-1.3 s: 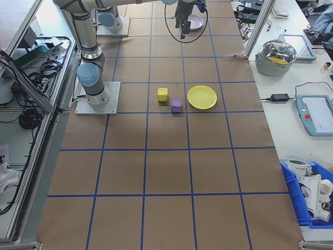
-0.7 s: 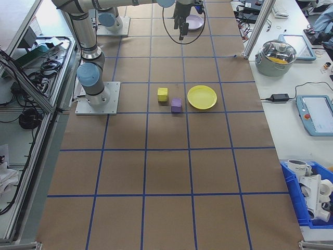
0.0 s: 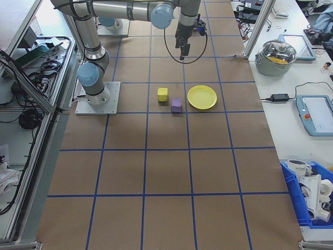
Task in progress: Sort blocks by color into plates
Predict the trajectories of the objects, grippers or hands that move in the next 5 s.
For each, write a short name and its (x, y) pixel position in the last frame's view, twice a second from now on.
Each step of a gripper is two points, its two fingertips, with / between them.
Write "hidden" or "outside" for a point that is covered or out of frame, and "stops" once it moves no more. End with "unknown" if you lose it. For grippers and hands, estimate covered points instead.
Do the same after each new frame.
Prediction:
yellow block: (162, 94) (162, 94) (162, 94) (163, 94) (176, 89) (189, 85) (200, 90) stops
robot's right gripper: (177, 50)/(181, 62) (165, 66)/(167, 78) (160, 82)/(161, 92) (158, 93)/(158, 95) (164, 88)/(164, 89) (184, 83)/(184, 85) (196, 82)/(198, 94) (197, 81)/(200, 93) (193, 86)/(197, 98) (180, 97)/(183, 110) (176, 99)/(177, 110)

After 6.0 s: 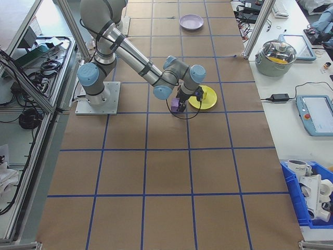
purple block: (176, 105) (175, 94) (174, 83) (172, 65) (168, 42) (168, 41) (169, 44) stops
robot's left gripper: outside outside outside outside outside outside outside outside outside outside/(177, 6) (176, 11)/(176, 18)
robot's right gripper: (177, 100)/(178, 110) (175, 106)/(175, 106) (174, 92)/(174, 92) (169, 60)/(169, 60) (167, 42)/(167, 42) (168, 35)/(169, 43) (169, 36)/(171, 44) (176, 35)/(177, 44) (181, 37)/(181, 46) (171, 31)/(171, 41) (167, 29)/(168, 39)

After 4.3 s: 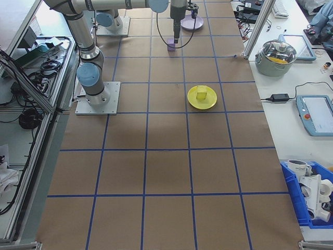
purple block: (171, 45) (171, 45) (171, 45) (171, 45) (171, 45) (171, 45) (171, 45) (171, 45) (175, 38) (182, 27) (189, 16)
robot's left gripper: outside/(178, 1) (175, 5)/(175, 12) (177, 17)/(177, 24) (177, 26)/(177, 32) (174, 33)/(174, 40) (173, 37)/(172, 44) (172, 40)/(171, 47) (171, 47)/(171, 47) (172, 40)/(172, 40) (183, 17)/(183, 17) (190, 11)/(190, 11)
robot's right gripper: (176, 34)/(176, 44) (167, 30)/(168, 39) (167, 29)/(168, 39) (167, 29)/(168, 39) (166, 29)/(168, 38) (164, 30)/(166, 40) (166, 29)/(168, 39) (169, 29)/(171, 39) (169, 30)/(171, 40) (169, 30)/(171, 40) (168, 28)/(169, 38)

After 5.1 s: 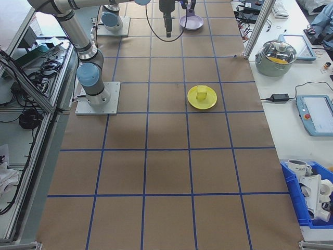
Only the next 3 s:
purple block: (190, 14) (193, 18) (195, 22) stops
robot's left gripper: (191, 11)/(191, 12) (193, 10)/(193, 17) (194, 8)/(194, 15) outside/(194, 1) outside outside outside

